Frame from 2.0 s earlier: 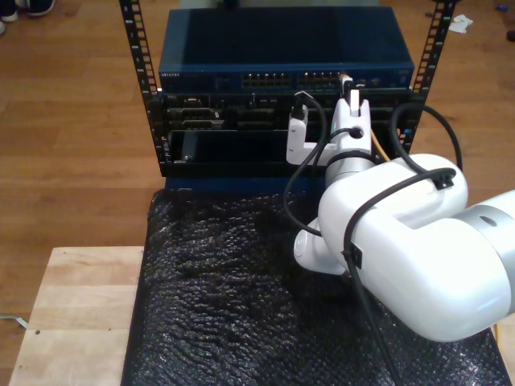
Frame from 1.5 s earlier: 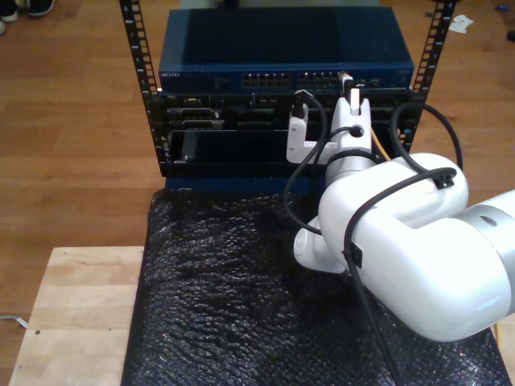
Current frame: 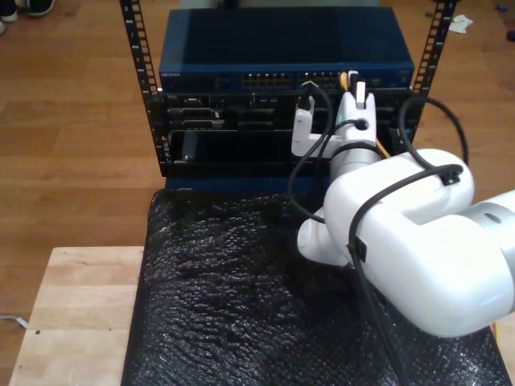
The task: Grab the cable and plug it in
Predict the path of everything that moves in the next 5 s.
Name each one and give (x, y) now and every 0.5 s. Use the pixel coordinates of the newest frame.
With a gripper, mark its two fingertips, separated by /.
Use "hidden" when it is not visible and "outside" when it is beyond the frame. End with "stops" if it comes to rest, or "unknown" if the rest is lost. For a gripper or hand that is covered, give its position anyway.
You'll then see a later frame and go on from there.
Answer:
robot's right gripper: (354, 88)/(355, 83) (355, 96)/(358, 79) (360, 124)/(365, 92) (422, 119)/(431, 77) outside outside outside outside outside outside outside

